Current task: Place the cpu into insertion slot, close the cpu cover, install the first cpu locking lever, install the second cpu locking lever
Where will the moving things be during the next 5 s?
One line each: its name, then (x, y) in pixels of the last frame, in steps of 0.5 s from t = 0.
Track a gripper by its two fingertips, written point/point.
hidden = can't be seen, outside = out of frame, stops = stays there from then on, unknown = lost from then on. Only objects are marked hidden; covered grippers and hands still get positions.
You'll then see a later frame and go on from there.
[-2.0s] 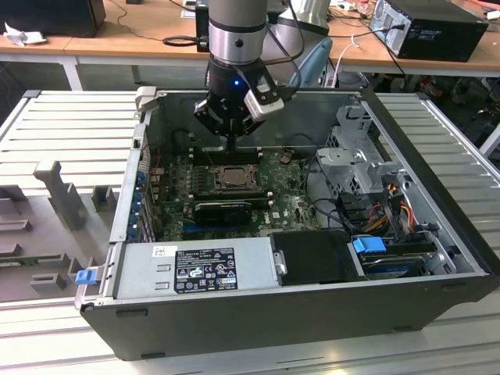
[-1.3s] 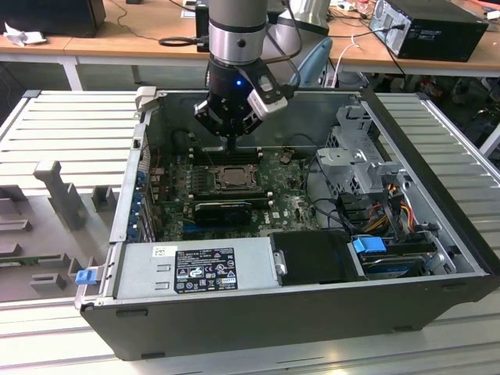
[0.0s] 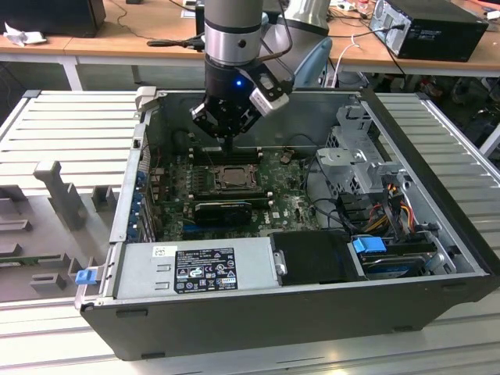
gripper: (226, 154)/(226, 154) (226, 155)/(225, 155) (221, 155)/(221, 155) (202, 154)/(202, 155) (193, 155)/(193, 155) (193, 152)/(193, 153) (195, 151)/(194, 151) (197, 151)/(197, 151) (201, 151)/(201, 151) (204, 151)/(204, 151) (208, 151)/(208, 151)

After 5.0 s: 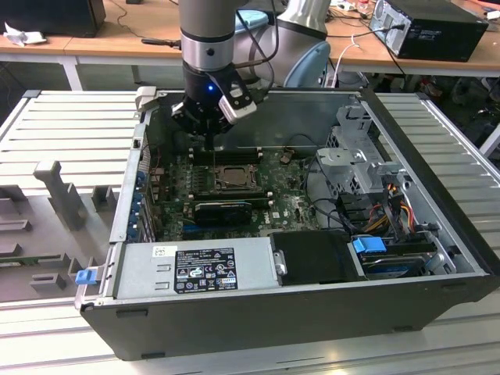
metal cpu locking lever: (214, 155) (219, 156) (226, 157) (230, 159) stops
gripper: (208, 151)/(208, 151) (212, 151)/(211, 151) (214, 151)/(213, 151) (216, 151)/(215, 151) (218, 151)/(218, 151) (219, 148)/(219, 148) (219, 151)/(219, 151) (220, 153)/(220, 153) stops

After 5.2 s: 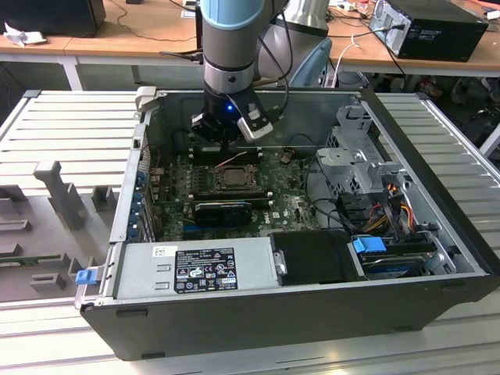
gripper: (224, 154)/(223, 154) (224, 153)/(224, 153) (230, 154)/(230, 154) (230, 154)/(230, 154) (231, 154)/(231, 154) (232, 154)/(232, 154) (233, 154)/(233, 154) (235, 154)/(235, 154) (237, 156)/(237, 156) stops

